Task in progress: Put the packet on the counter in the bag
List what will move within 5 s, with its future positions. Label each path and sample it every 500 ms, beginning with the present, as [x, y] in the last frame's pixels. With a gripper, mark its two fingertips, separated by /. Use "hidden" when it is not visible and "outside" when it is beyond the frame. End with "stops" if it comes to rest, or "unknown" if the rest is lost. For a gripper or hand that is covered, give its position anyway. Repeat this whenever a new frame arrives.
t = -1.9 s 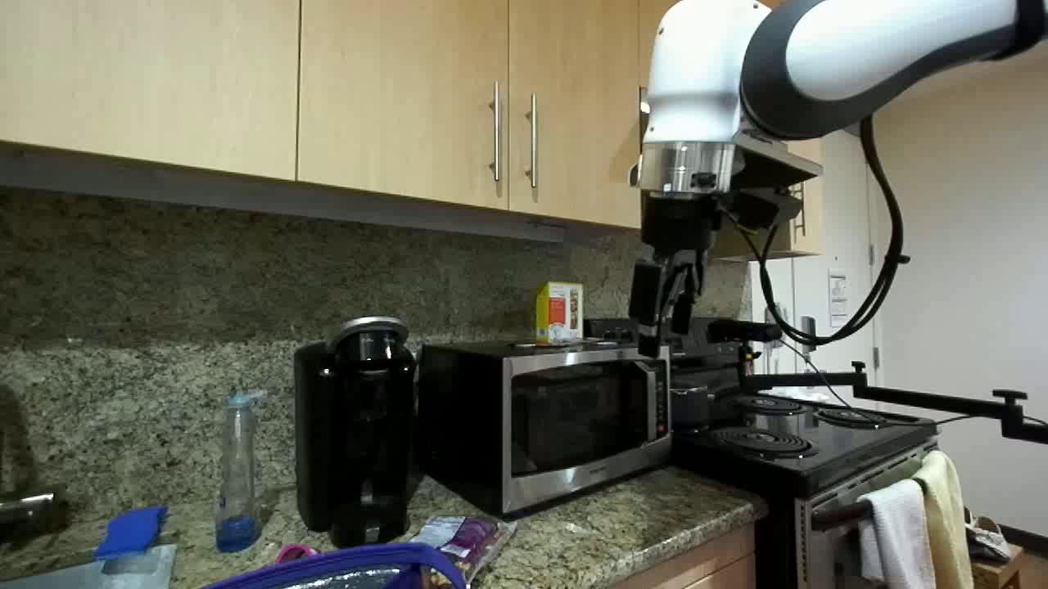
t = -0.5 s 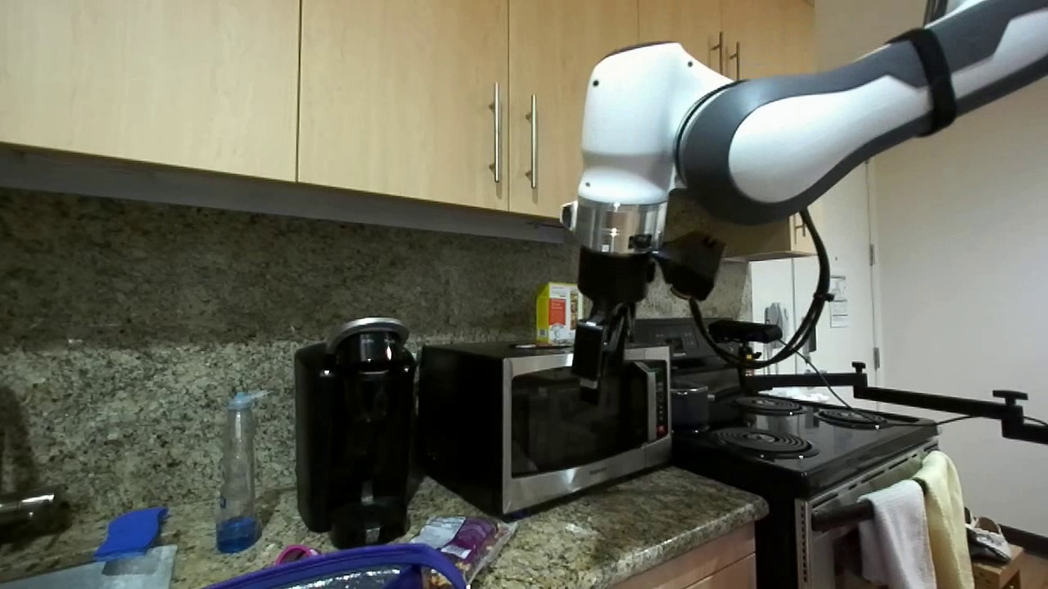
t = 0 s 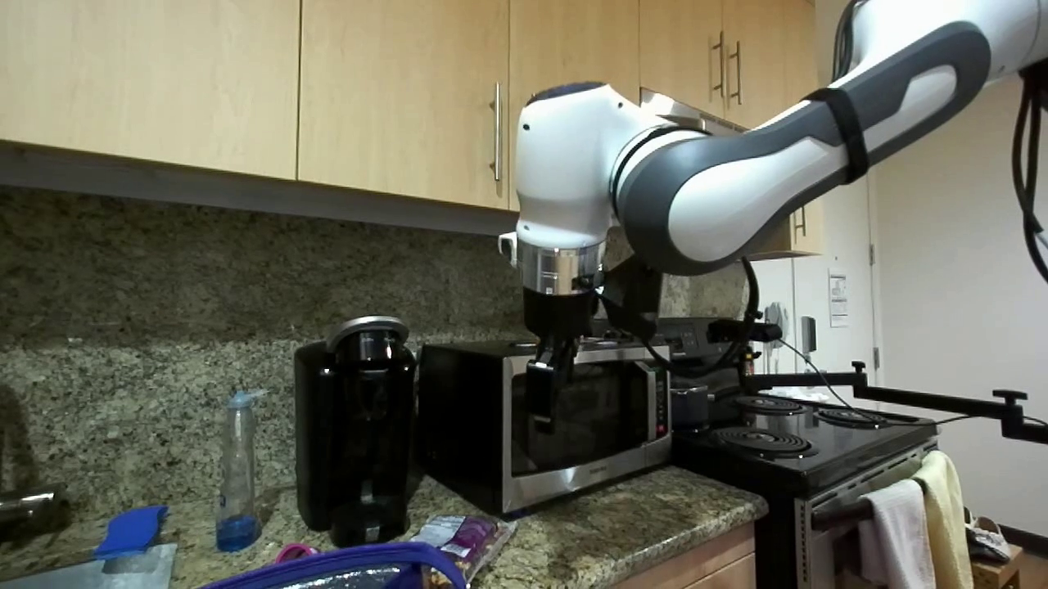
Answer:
gripper: [564, 382]/[544, 428] [560, 367]/[549, 422] [500, 416]/[508, 479] [469, 429]/[494, 477] [504, 455]/[537, 491] [479, 505]/[524, 530] [455, 515]/[502, 536] [448, 511]/[493, 533] [446, 555]/[494, 573] [413, 570]/[462, 587] [423, 581]/outside

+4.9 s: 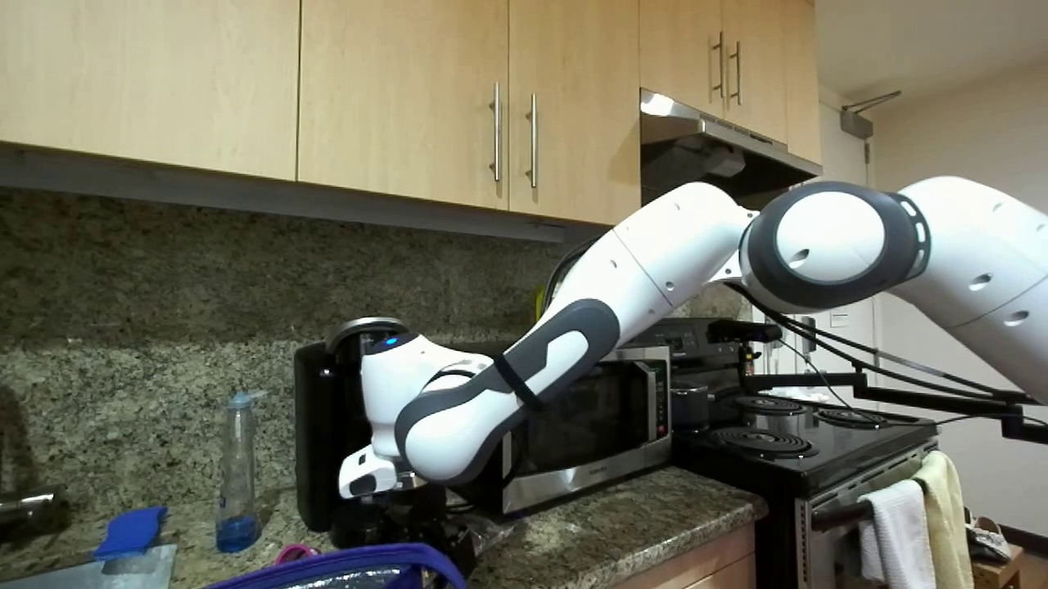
purple packet of nuts: [442, 553] [405, 548] [368, 543] [363, 544] [354, 536] [284, 478] [237, 386] [281, 430] [276, 474] [161, 444] [169, 473]
gripper: [420, 579]/outside [424, 582]/[428, 584] [367, 554]/[371, 558] [369, 523]/[372, 528] [361, 536]/[364, 541] [271, 463]/[274, 469] [231, 339]/[234, 346] [256, 413]/[261, 420] [306, 462]/[311, 467] [132, 409]/[140, 417] [158, 435]/[165, 442]

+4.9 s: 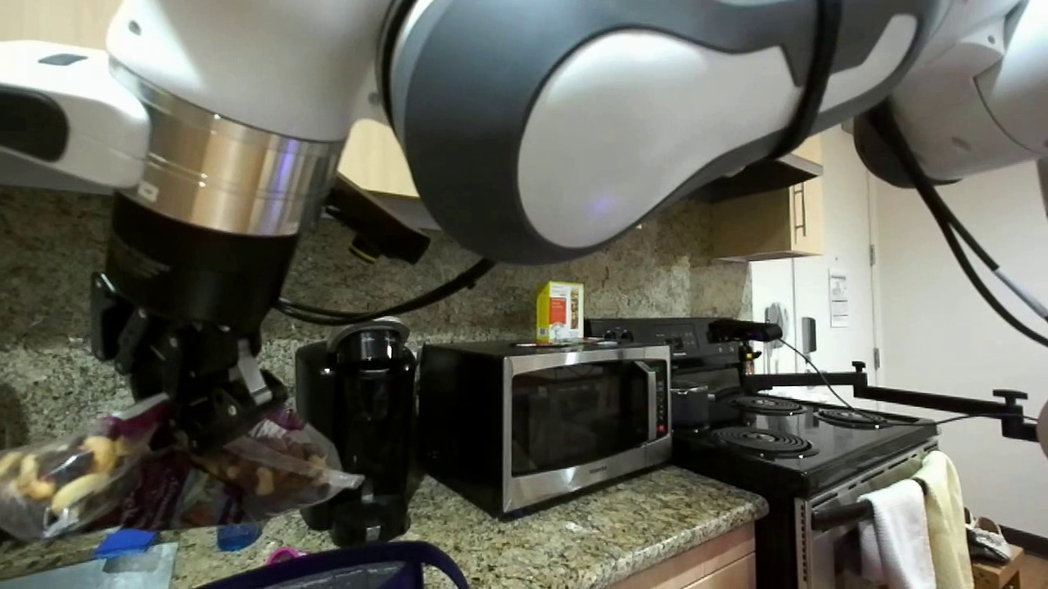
purple packet of nuts: [170, 471] [160, 487] [147, 504] [151, 536] [205, 581] hidden hidden hidden hidden hidden hidden
gripper: [160, 435]/[168, 442] [156, 434]/[163, 442] [127, 464]/[135, 472] [87, 474]/[97, 484] outside outside outside outside outside outside outside

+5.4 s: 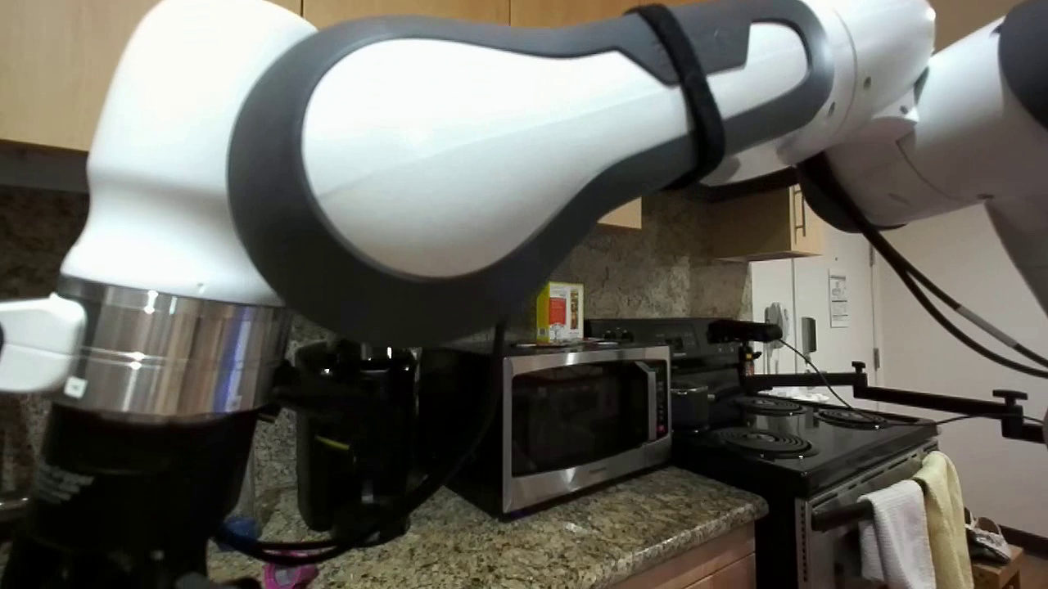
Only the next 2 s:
gripper: outside [40, 561]/outside [132, 333]/[210, 419] [280, 247]/[333, 313] [306, 245]/[353, 307]

